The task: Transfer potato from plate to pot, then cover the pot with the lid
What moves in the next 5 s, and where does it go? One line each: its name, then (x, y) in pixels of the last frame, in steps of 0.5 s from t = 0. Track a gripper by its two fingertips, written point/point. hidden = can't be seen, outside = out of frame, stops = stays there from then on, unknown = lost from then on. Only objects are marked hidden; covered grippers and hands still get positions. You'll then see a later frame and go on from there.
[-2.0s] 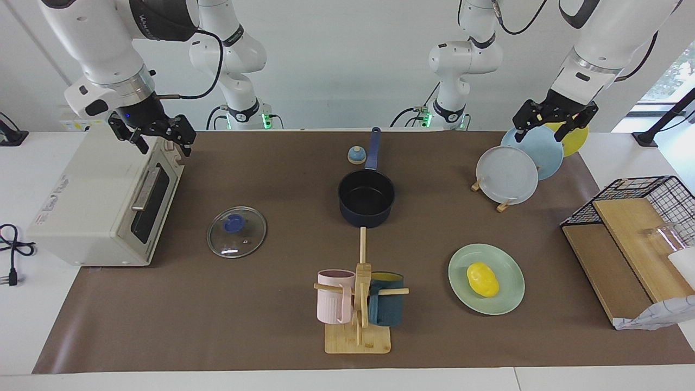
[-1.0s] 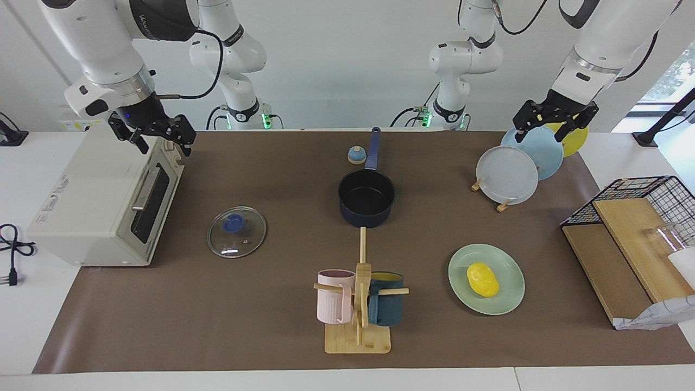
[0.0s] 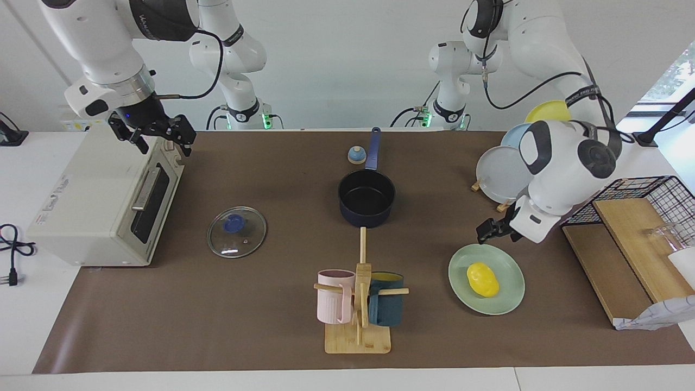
yellow potato: (482, 279) (482, 279) (483, 280) (483, 281) (486, 282) (489, 258) (465, 227) (398, 172) (375, 185) (365, 192) (366, 193)
robot's left gripper: (477, 257)/(506, 252) (471, 269)/(499, 262) (472, 278)/(499, 268) (470, 282)/(496, 272) (476, 282)/(494, 274) (480, 266)/(498, 259) (451, 186)/(471, 181) (376, 173)/(396, 171) (353, 191)/(372, 189) stops

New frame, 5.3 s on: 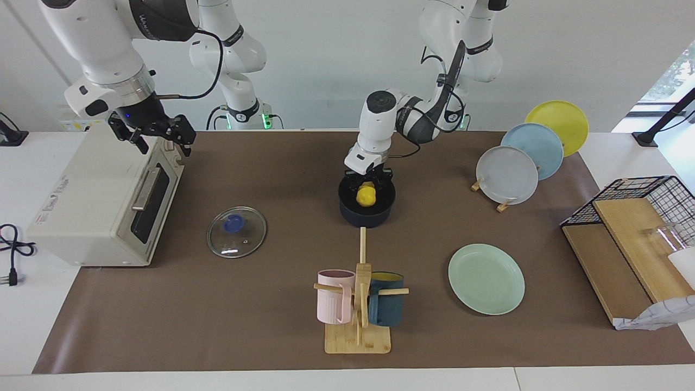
robot's left gripper: (355, 195)/(373, 194) (352, 195)/(375, 194) (373, 183)/(403, 180) (473, 146)/(509, 147) (507, 143)/(543, 145) (511, 131)/(548, 133) (514, 130)/(552, 131) (510, 134)/(547, 135) stops
robot's right gripper: (147, 151)/(186, 153) (147, 151)/(186, 153) (147, 151)/(186, 153) (147, 151)/(186, 153) (145, 150)/(185, 153) (145, 150)/(185, 153) (145, 150)/(185, 153) (146, 150)/(186, 153) (146, 150)/(186, 152) (149, 153)/(188, 155) (189, 189)/(226, 186)

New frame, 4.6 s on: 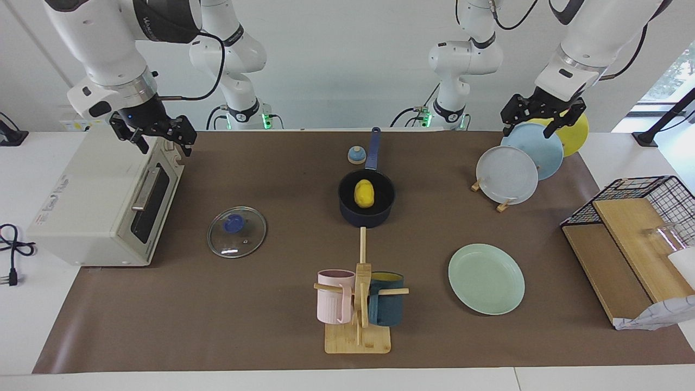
glass lid with blue knob: (237, 231) (237, 231) (237, 231) (237, 231) (237, 231) (237, 231) (239, 229) (262, 214) (315, 193) (352, 182) (364, 185)
robot's right gripper: (155, 158)/(195, 159) (194, 198)/(229, 195) (216, 220)/(247, 213) (217, 225)/(247, 213) (217, 226)/(247, 217) (218, 230)/(248, 221) (223, 229)/(244, 222) (249, 210)/(272, 205) (316, 179)/(338, 178) (348, 173)/(370, 172) (354, 179)/(375, 178)

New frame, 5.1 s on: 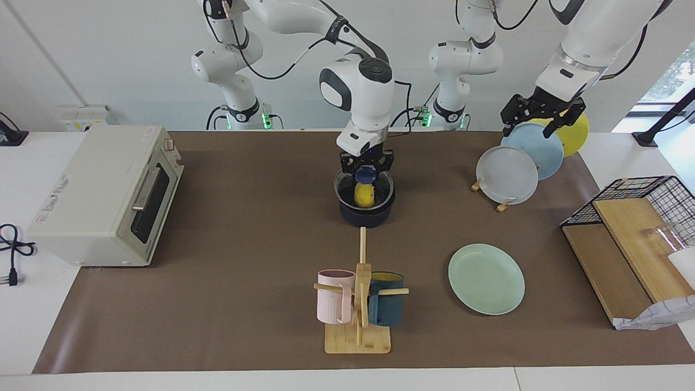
robot's right gripper: (354, 180)/(375, 179) (355, 184)/(375, 183) (356, 186)/(376, 185) (356, 187)/(377, 185) (354, 186)/(380, 184) (332, 182)/(365, 182) (240, 157)/(278, 161) (176, 139)/(214, 145) (166, 138)/(204, 144) (151, 140)/(189, 144) (151, 141)/(190, 144)

